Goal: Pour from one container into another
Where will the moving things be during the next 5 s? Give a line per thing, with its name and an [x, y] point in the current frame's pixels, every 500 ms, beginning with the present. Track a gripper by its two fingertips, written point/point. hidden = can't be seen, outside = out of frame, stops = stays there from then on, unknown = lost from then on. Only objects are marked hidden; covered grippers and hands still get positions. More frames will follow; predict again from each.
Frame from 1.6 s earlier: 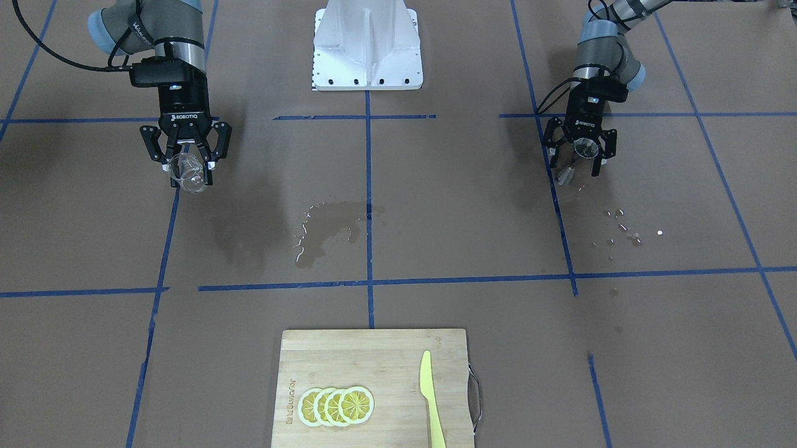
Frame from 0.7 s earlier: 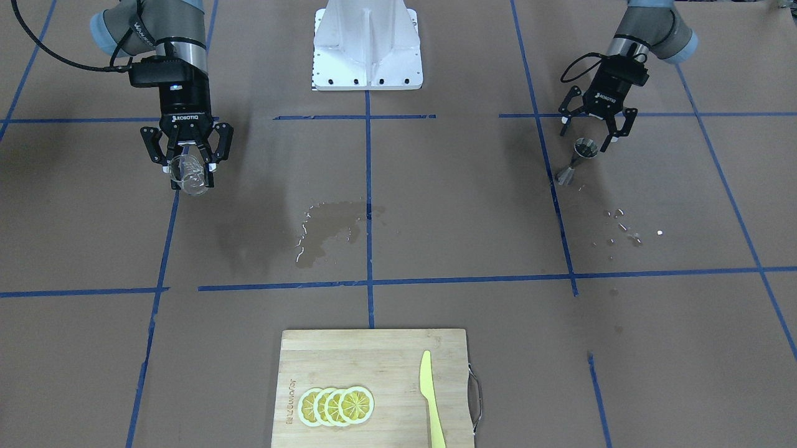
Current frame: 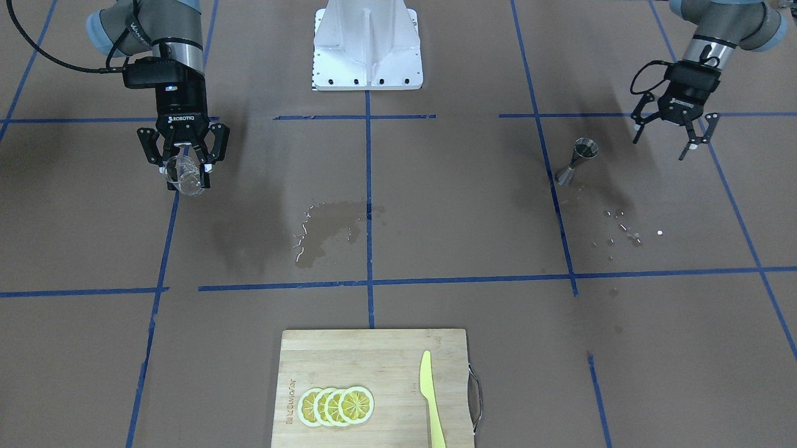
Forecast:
clear glass measuring cup: [186, 175] [172, 181] [159, 186] stops
robot's left gripper: [677, 161]/[635, 146] [732, 199]/[685, 183] [738, 207]/[694, 186] [740, 189]/[698, 171] [747, 193]/[703, 177] [742, 189]/[699, 172] stops
robot's right gripper: [201, 191]/[173, 193] [172, 200]/[145, 202] [159, 209]/[133, 210] [170, 203]/[145, 204] [172, 202]/[148, 203] [174, 203]/[150, 203] [175, 202]/[150, 203] [180, 200]/[146, 201] stops

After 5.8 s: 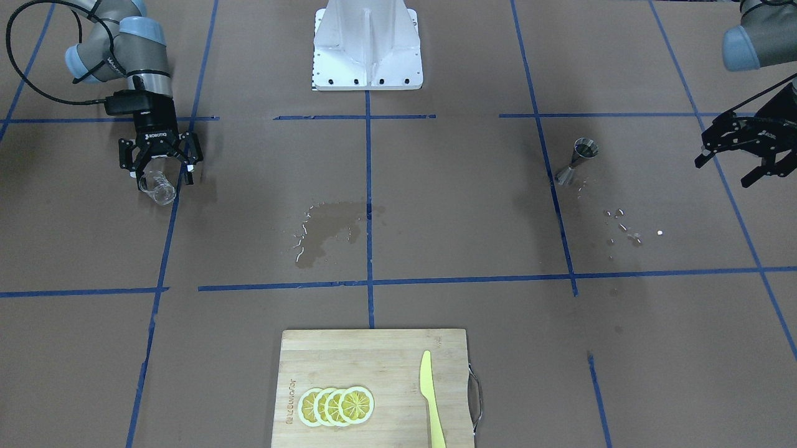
robot's left gripper: [741, 185]/[698, 166] [742, 185]/[699, 168] [742, 183]/[698, 171] [732, 172]/[690, 161] [737, 171]/[697, 159] outside/[753, 167] outside/[789, 168] outside/[780, 164] outside/[771, 163] stops
robot's right gripper: [189, 188]/[146, 193] [172, 160]/[129, 168] [146, 150]/[104, 158] [62, 159]/[15, 169] outside outside outside outside outside outside outside

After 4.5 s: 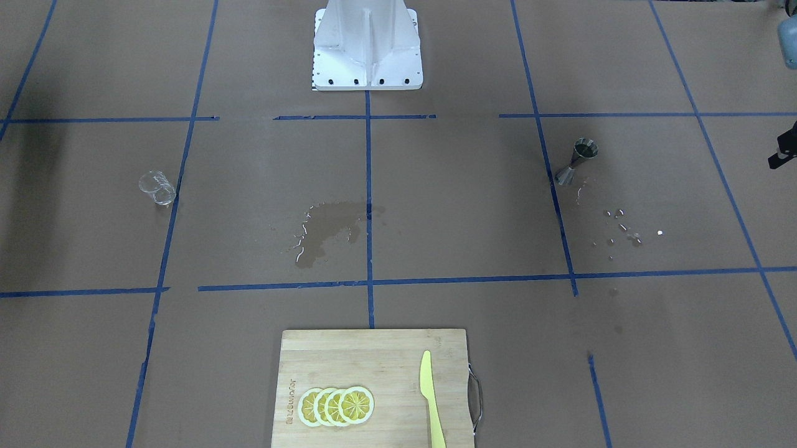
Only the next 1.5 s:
robot's left gripper: outside/[772, 165] outside/[773, 167] outside/[781, 168] outside

